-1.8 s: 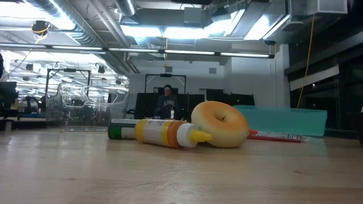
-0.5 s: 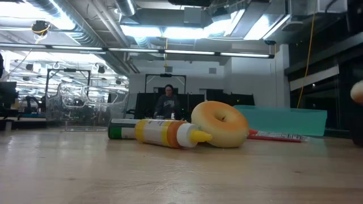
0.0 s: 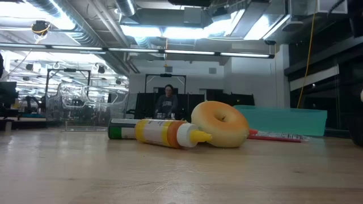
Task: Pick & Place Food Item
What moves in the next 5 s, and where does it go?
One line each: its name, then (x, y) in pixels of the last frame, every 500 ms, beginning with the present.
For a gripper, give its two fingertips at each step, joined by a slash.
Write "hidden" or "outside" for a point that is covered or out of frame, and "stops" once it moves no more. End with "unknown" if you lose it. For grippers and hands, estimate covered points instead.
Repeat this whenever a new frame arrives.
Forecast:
toy bagel: (220, 124) (220, 124) (220, 124) (220, 124) (220, 124) (220, 124) (219, 125) (245, 90) (253, 16) (255, 0) (257, 2)
robot's left gripper: (210, 5)/(211, 2) (209, 5)/(211, 2) (209, 7)/(210, 4) (189, 90)/(190, 89) (209, 104)/(212, 99) (208, 106)/(212, 98) (204, 118)/(208, 112) (234, 87)/(235, 87) outside outside outside
robot's right gripper: outside outside outside outside/(295, 0) (287, 5)/(292, 13) (292, 18)/(296, 25) (290, 19)/(295, 25) (288, 16)/(293, 23) outside outside outside

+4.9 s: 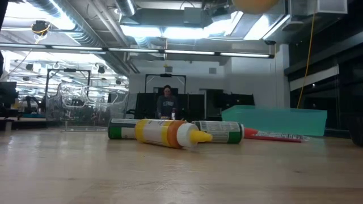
toy bagel: (255, 0) (266, 10) (277, 20) (288, 30) (329, 62) (362, 85) (354, 66) (349, 38) (361, 24) hidden (290, 0)
robot's left gripper: outside outside outside (219, 18)/(224, 26) (220, 18)/(224, 25) (222, 15)/(227, 21) stops
robot's right gripper: outside outside outside (294, 21)/(294, 21) outside outside outside outside outside outside outside

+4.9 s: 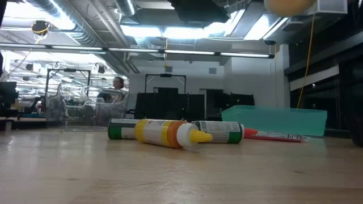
toy bagel: (290, 0) hidden hidden hidden hidden hidden (362, 63) (362, 77) (362, 82) (362, 85) hidden
robot's left gripper: (224, 15)/(228, 21) (227, 13)/(231, 18) (229, 12)/(233, 16) (234, 9)/(237, 12) (236, 0)/(239, 2) outside stops

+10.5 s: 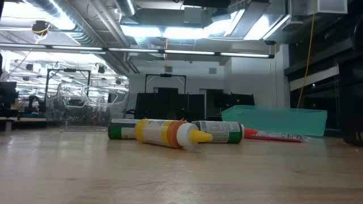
robot's left gripper: (228, 5)/(230, 6) (228, 5)/(230, 6) (227, 5)/(229, 6) (227, 10)/(229, 9) (209, 58)/(212, 56) (199, 85)/(202, 78) (207, 97)/(210, 86) (212, 127)/(218, 122) (219, 145)/(226, 139) (225, 145)/(231, 142) (226, 145)/(226, 145)
robot's right gripper: outside outside outside outside outside (255, 3)/(267, 0) (254, 5)/(266, 2) (256, 11)/(267, 9) (256, 12)/(266, 10) (256, 13)/(266, 12) (257, 16)/(267, 14)

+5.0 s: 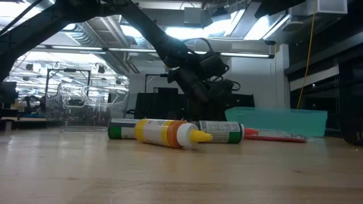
red snack packet: (272, 137) (290, 142) (290, 113) (281, 85) (267, 67) (261, 78) (269, 95) hidden hidden hidden hidden
green can with white label: (217, 132) (210, 134) stops
robot's left gripper: (226, 145)/(226, 145) (237, 138)/(237, 138) (260, 83)/(260, 83) (268, 49)/(268, 49) (263, 32)/(263, 32) (256, 46)/(256, 46) (256, 82)/(256, 82) (253, 94)/(253, 93) (253, 94)/(254, 92) (246, 78)/(250, 71) (221, 20)/(220, 13)
robot's right gripper: (257, 16)/(267, 14) (257, 18)/(267, 16) (257, 17)/(267, 16) (257, 17)/(267, 16) (257, 18)/(267, 16) (255, 16)/(265, 15) (255, 16)/(265, 15) (256, 18)/(265, 17) (256, 19)/(265, 18) (256, 19)/(265, 18) outside

